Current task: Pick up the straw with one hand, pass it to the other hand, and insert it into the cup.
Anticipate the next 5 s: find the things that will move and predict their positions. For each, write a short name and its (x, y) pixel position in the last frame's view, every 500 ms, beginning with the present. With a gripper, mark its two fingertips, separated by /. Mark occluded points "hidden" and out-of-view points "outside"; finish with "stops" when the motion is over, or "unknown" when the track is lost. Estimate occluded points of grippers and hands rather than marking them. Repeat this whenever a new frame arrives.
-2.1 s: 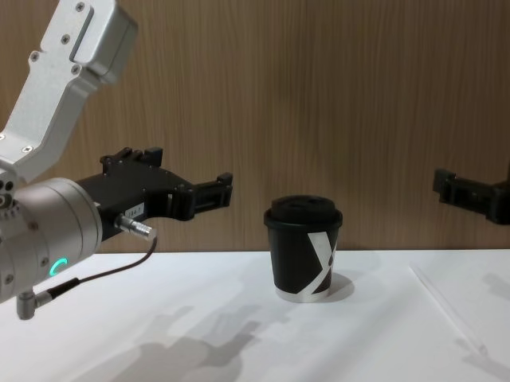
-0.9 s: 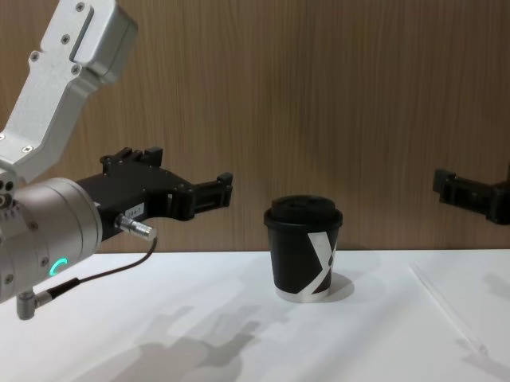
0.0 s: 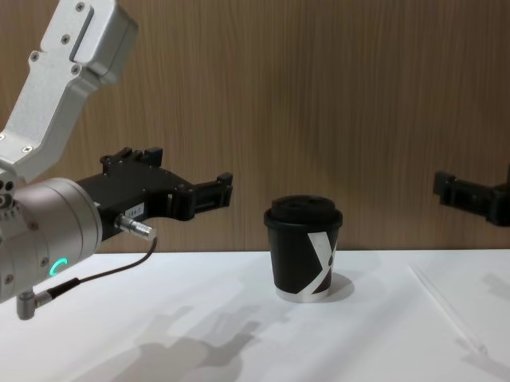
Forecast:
right gripper: (439, 183)/(508, 174) (439, 212)/(508, 200) (440, 248)/(505, 235) (441, 275)/(506, 265) (439, 291)/(504, 282) (433, 306)/(498, 297) (432, 314)/(497, 306) (433, 320)/(497, 312) (435, 321)/(499, 313) stops

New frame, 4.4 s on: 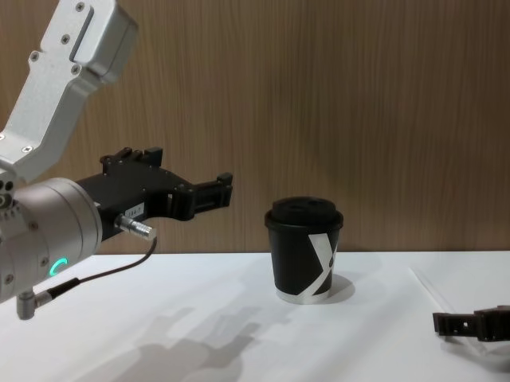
right gripper: (437, 322)/(501, 314) (438, 323)/(501, 314) (439, 323)/(500, 314) (439, 324)/(500, 314) (448, 322)/(495, 315) (450, 322)/(492, 315) (452, 321)/(489, 316) (455, 321)/(485, 317) (458, 321)/(482, 317) (461, 321)/(479, 318) (464, 321)/(476, 319)

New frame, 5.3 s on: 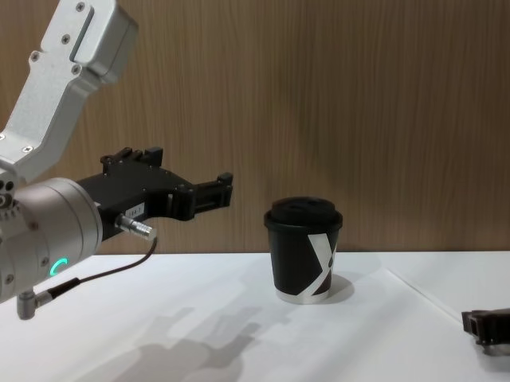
white straw: (441, 305) (469, 296) (497, 288) (504, 256) (503, 216) (478, 170) (440, 140) (418, 129) (401, 123) (386, 118) (385, 117)
left gripper: (155, 157)/(226, 185) (155, 157)/(226, 185) (155, 157)/(226, 185) (155, 157)/(226, 185) (155, 157)/(226, 185) (155, 157)/(226, 185) (155, 157)/(226, 185) (158, 155)/(228, 183) (161, 153)/(231, 180) (167, 148)/(236, 171) (188, 128)/(249, 135)
right gripper: (466, 321)/(474, 319) outside outside outside outside (508, 177)/(508, 174) (485, 158)/(488, 155) (467, 148)/(470, 145) (452, 142)/(455, 139) (440, 138)/(443, 134) (439, 137)/(442, 134)

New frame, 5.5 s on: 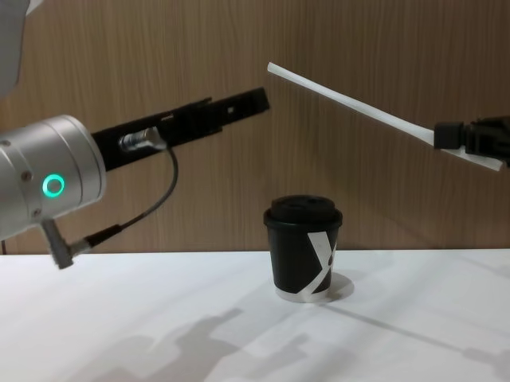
white straw: (384, 117) (384, 117) (384, 117) (384, 117) (384, 117) (384, 117) (384, 117) (383, 117) (380, 120) (370, 130) (357, 126)
left gripper: (209, 108)/(262, 99) (249, 112)/(299, 68) (290, 114)/(334, 57) (302, 117)/(343, 58) (305, 117)/(346, 56) (311, 111)/(345, 58) (319, 101)/(341, 66) (325, 88)/(331, 77) (325, 85)/(328, 81) (325, 85)/(328, 81) (324, 76)/(327, 72)
right gripper: (437, 137)/(441, 134) (437, 137)/(441, 134) (437, 137)/(441, 134) (437, 137)/(441, 134) (437, 137)/(441, 134) (437, 137)/(441, 134) (437, 137)/(441, 134) (437, 137)/(441, 134) (435, 138)/(440, 133) (424, 142)/(439, 130) (418, 147)/(445, 127)

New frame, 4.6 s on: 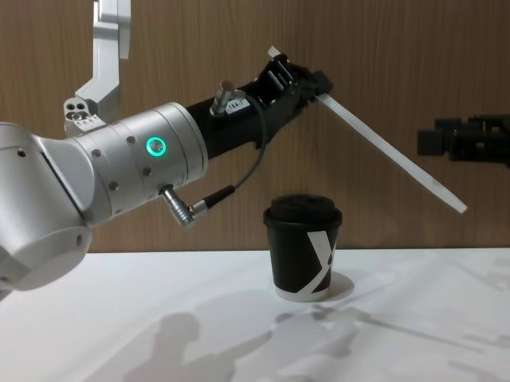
white straw: (367, 132) (354, 125) (333, 111) (321, 95) (311, 83) (309, 82) (311, 89) (312, 95) (312, 103) (312, 116) (314, 155)
left gripper: (325, 85)/(328, 81) (324, 73)/(327, 69) (318, 55)/(322, 53) (312, 36)/(316, 34) (308, 24)/(313, 22) (309, 27)/(314, 26) (313, 36)/(319, 36) (316, 47)/(321, 48) (317, 58)/(323, 60) (316, 70)/(324, 72) (302, 78)/(331, 83)

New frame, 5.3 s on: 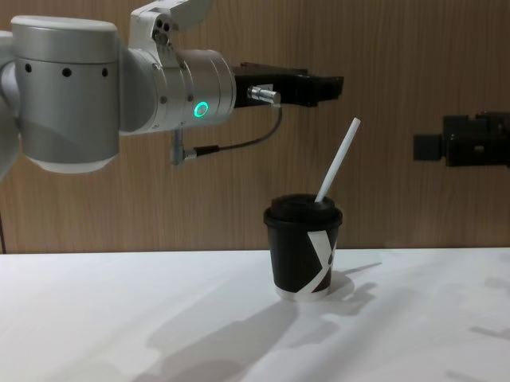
left gripper: (283, 77)/(340, 87) (267, 79)/(351, 94) (259, 90)/(336, 105) (262, 94)/(327, 108) (262, 87)/(328, 99) (258, 82)/(326, 93) (254, 86)/(321, 95) (249, 92)/(316, 100) stops
right gripper: (418, 148)/(447, 127) (417, 145)/(446, 124) (409, 82)/(444, 82) (395, 29)/(434, 53) (376, 17)/(418, 48) (357, 10)/(403, 35) (345, 6)/(393, 23) (333, 2)/(383, 11) stops

